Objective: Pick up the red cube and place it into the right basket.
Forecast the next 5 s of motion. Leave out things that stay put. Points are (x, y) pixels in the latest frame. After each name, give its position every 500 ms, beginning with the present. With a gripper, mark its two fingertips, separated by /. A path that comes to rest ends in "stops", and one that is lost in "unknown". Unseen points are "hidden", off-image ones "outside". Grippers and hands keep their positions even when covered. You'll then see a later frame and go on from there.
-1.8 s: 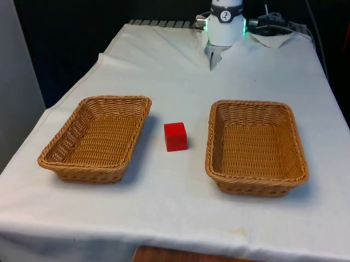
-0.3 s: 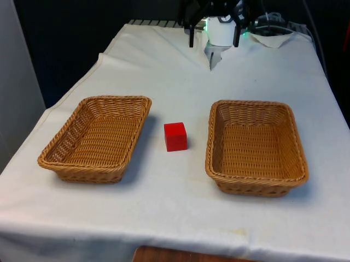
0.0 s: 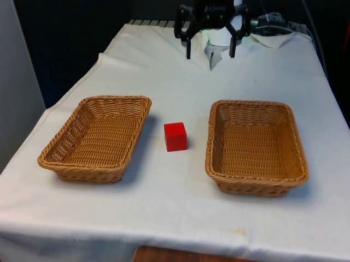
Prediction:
black two-finger gripper: (189, 58)/(232, 57) (185, 76)/(226, 73) (183, 93)/(223, 89) (176, 104)/(215, 99) (167, 114)/(206, 108) (162, 121)/(200, 116) (162, 127)/(198, 122) (161, 134)/(197, 127) (161, 138)/(195, 132) (163, 139)/(192, 134) (165, 140)/(189, 136)

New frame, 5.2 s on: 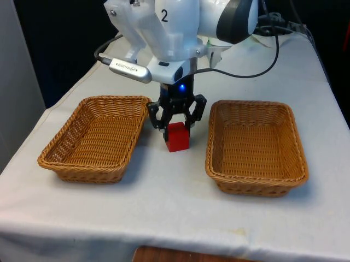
red cube: (177, 137) (173, 122) (173, 108) (169, 101) (158, 102) (145, 103) (130, 103) (121, 108) (117, 112) (118, 122) (120, 126)
black two-finger gripper: (166, 141)/(188, 136) (162, 125)/(185, 122) (160, 111)/(185, 108) (156, 104)/(182, 102) (146, 105)/(171, 103) (133, 105)/(158, 104) (118, 105)/(143, 105) (108, 109)/(132, 110) (105, 113)/(128, 115) (104, 120)/(130, 122) (99, 114)/(135, 117)

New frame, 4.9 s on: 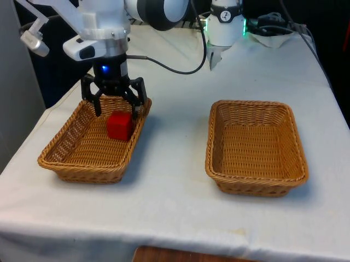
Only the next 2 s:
black two-finger gripper: (98, 116)/(135, 120) (99, 105)/(135, 109) (105, 91)/(142, 92) (125, 87)/(164, 88) (145, 89)/(186, 89)

